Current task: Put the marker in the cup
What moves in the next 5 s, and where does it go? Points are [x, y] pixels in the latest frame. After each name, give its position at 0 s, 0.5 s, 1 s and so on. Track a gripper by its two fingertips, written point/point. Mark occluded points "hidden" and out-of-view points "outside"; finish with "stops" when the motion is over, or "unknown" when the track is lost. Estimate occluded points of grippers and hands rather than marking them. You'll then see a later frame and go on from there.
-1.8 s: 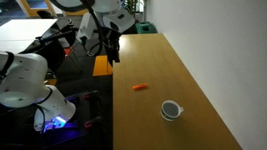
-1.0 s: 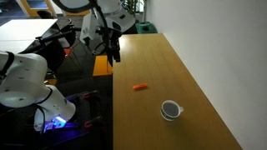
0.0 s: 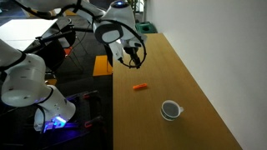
gripper: [139, 68]/[133, 59] [141, 75]/[136, 66] [141, 78]/[135, 70] [141, 78]/[136, 70] [141, 82]/[136, 75] [142, 85]/[137, 77] [142, 87]/[137, 80] [141, 89]/[137, 81] [141, 87]/[139, 83] stops

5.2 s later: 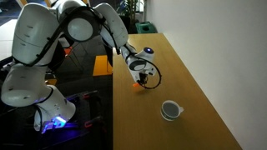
orange marker: [140, 84] [141, 81] [144, 80] [150, 82] [157, 84] [161, 85] [163, 85] [165, 87] [168, 91] [172, 96] [176, 100]
gripper: [141, 85]/[140, 83] [142, 81]/[141, 80] [145, 81]/[143, 79] [153, 84]/[152, 82] [159, 85]/[159, 83] [161, 85]/[161, 84] [163, 85]/[164, 84] [165, 88]/[166, 86] [167, 92]/[169, 90] [174, 97]/[175, 95] [177, 101]/[178, 99]

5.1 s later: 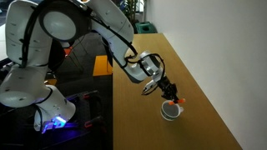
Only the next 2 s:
orange marker: [177, 102] [175, 106] [173, 110] [172, 111] [171, 112]
gripper: [176, 102]/[177, 101] [173, 109]/[175, 105] [170, 104]/[175, 95] [164, 94]/[168, 85] [154, 88]/[155, 78]

